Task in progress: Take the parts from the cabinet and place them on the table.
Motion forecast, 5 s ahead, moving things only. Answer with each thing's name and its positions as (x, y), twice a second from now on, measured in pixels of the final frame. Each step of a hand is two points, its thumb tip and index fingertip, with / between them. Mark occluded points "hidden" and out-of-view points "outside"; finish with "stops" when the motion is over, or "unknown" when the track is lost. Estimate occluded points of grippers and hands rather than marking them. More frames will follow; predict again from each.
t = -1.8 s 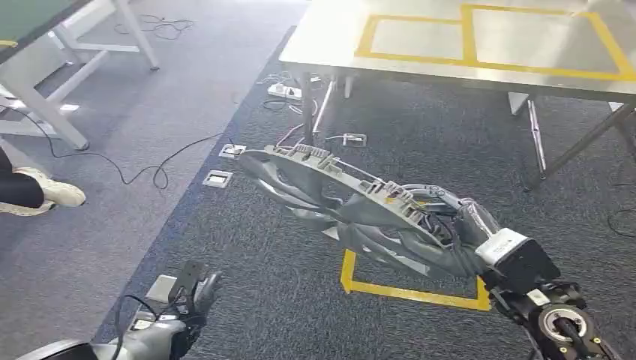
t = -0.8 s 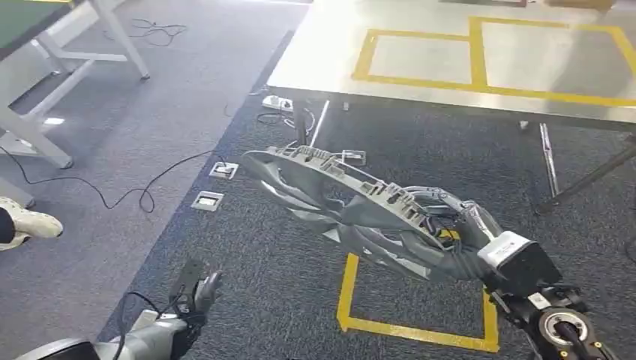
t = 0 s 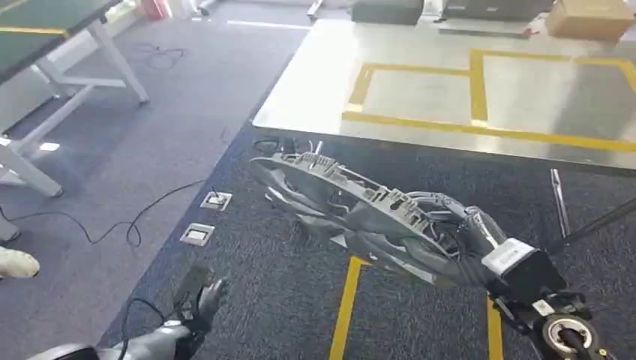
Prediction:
silver wheel hubcap: (358, 219) (375, 219) (420, 193) (501, 150) (552, 134) (552, 133) (554, 126) (556, 120) (577, 112) (603, 105) (622, 91)
left robot hand: (206, 287)/(223, 280) (218, 281)/(236, 274) (225, 275)/(243, 268) (225, 274)/(243, 267) (226, 274)/(244, 266) (223, 274)/(241, 266) (221, 276)/(238, 269) (218, 279)/(236, 271) (217, 283)/(236, 275) (216, 288)/(236, 279) (214, 290)/(235, 280)
right robot hand: (411, 245)/(407, 195) (429, 251)/(423, 202) (474, 227)/(481, 180) (549, 185)/(580, 149) (597, 166)/(633, 139) (600, 166)/(634, 138) (601, 160)/(634, 134) (603, 153)/(634, 130) (606, 149)/(634, 122) (610, 146)/(634, 113) outside

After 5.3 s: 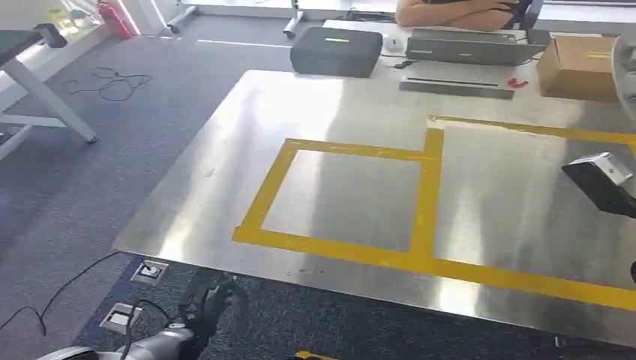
silver wheel hubcap: (631, 80) (600, 113) (583, 135) (569, 155) (559, 173) (564, 182) (568, 192) (568, 192) (568, 192) (567, 193) (565, 188)
right robot hand: outside (594, 159)/(576, 99) (578, 173)/(558, 121) (558, 190)/(535, 148) (542, 204)/(517, 169) outside outside outside outside outside outside

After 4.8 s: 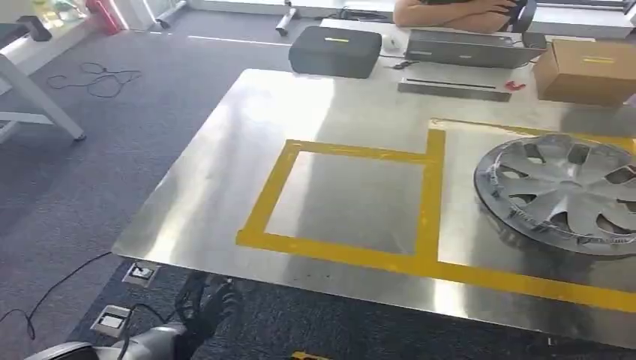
silver wheel hubcap: (566, 193) (562, 180) (554, 161) (540, 132) (555, 120) (536, 101) (534, 86) (517, 71) (493, 59) (470, 46) (424, 37)
left robot hand: (210, 291)/(232, 282) (212, 288)/(233, 279) (213, 286)/(234, 277) (211, 287)/(233, 278) (209, 286)/(232, 279) (212, 289)/(234, 280) (212, 287)/(234, 278) (210, 286)/(232, 278) (204, 288)/(225, 280) (197, 291)/(217, 282) (195, 291)/(214, 283)

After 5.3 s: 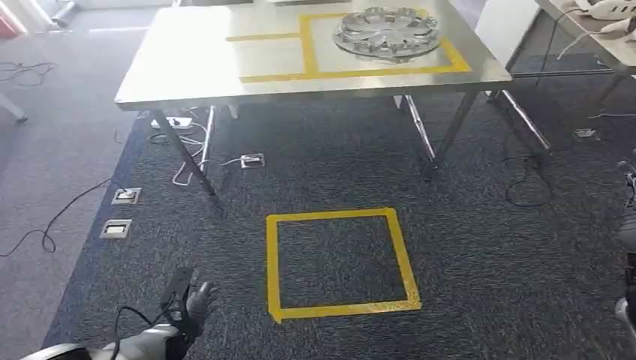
silver wheel hubcap: (388, 33) (328, 30) (250, 33) (184, 38) (110, 53) (38, 68) hidden hidden hidden hidden hidden
left robot hand: (195, 291)/(214, 283) (195, 290)/(212, 283) (204, 293)/(221, 287) (208, 290)/(224, 284) (215, 286)/(231, 288) (216, 282)/(233, 288) (213, 283)/(230, 288) (209, 284)/(227, 290) (208, 287)/(226, 292) (196, 288)/(207, 296) (196, 288)/(205, 298)

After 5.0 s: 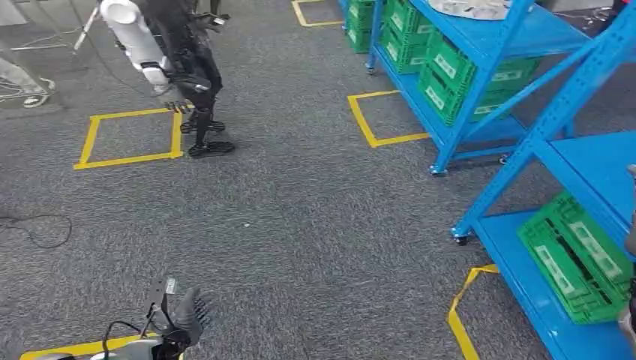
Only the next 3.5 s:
left robot hand: (196, 288)/(205, 298) (196, 287)/(204, 299) (204, 285)/(215, 294) (203, 284)/(216, 293) (202, 283)/(217, 292) (202, 282)/(219, 291) (203, 283)/(220, 292) (201, 283)/(213, 292)

